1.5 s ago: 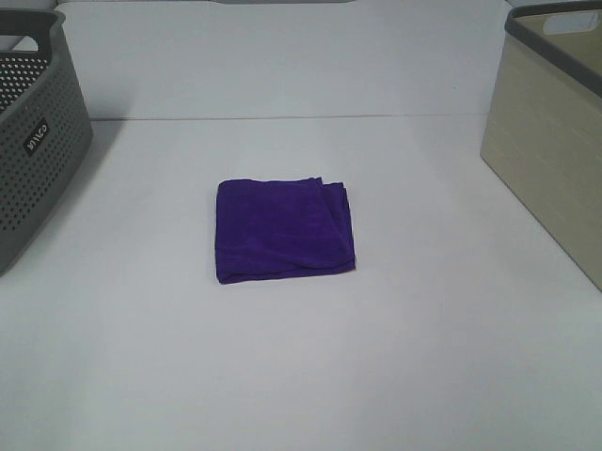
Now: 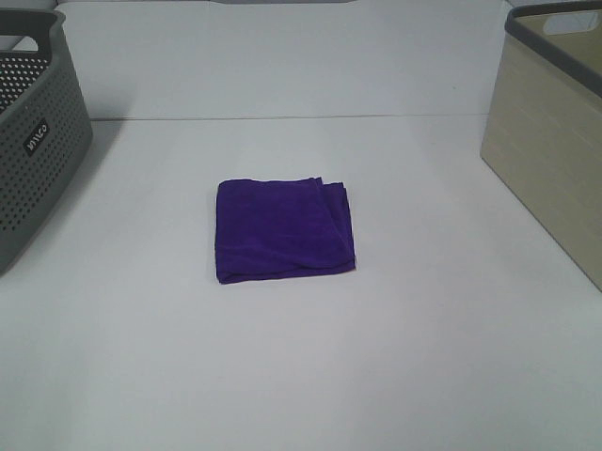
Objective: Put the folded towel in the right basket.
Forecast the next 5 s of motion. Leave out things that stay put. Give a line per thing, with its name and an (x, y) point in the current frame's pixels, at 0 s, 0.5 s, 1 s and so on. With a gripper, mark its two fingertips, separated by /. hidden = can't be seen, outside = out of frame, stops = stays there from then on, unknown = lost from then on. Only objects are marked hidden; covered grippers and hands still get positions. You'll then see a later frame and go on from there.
black robot gripper: outside outside outside outside outside outside (489, 136)/(585, 166) (428, 158)/(512, 184) (345, 188)/(411, 209) (319, 202)/(380, 222) (309, 214)/(364, 232)

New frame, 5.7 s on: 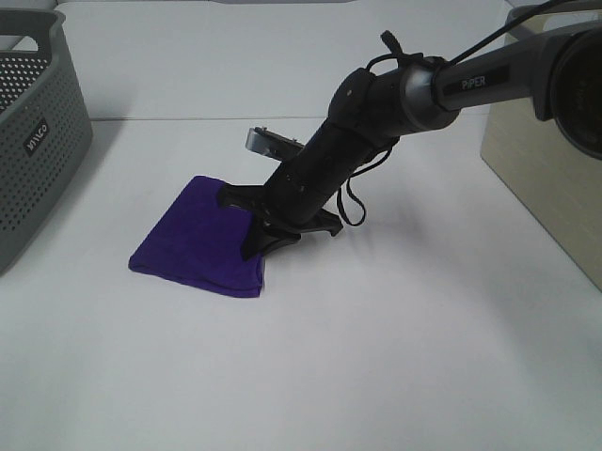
folded purple towel: (208, 239) (228, 221) (303, 88) hidden (594, 43) hidden hidden hidden hidden hidden hidden
black robot gripper: (245, 257)/(256, 256) (241, 209)/(252, 207) outside outside outside outside outside outside outside outside outside

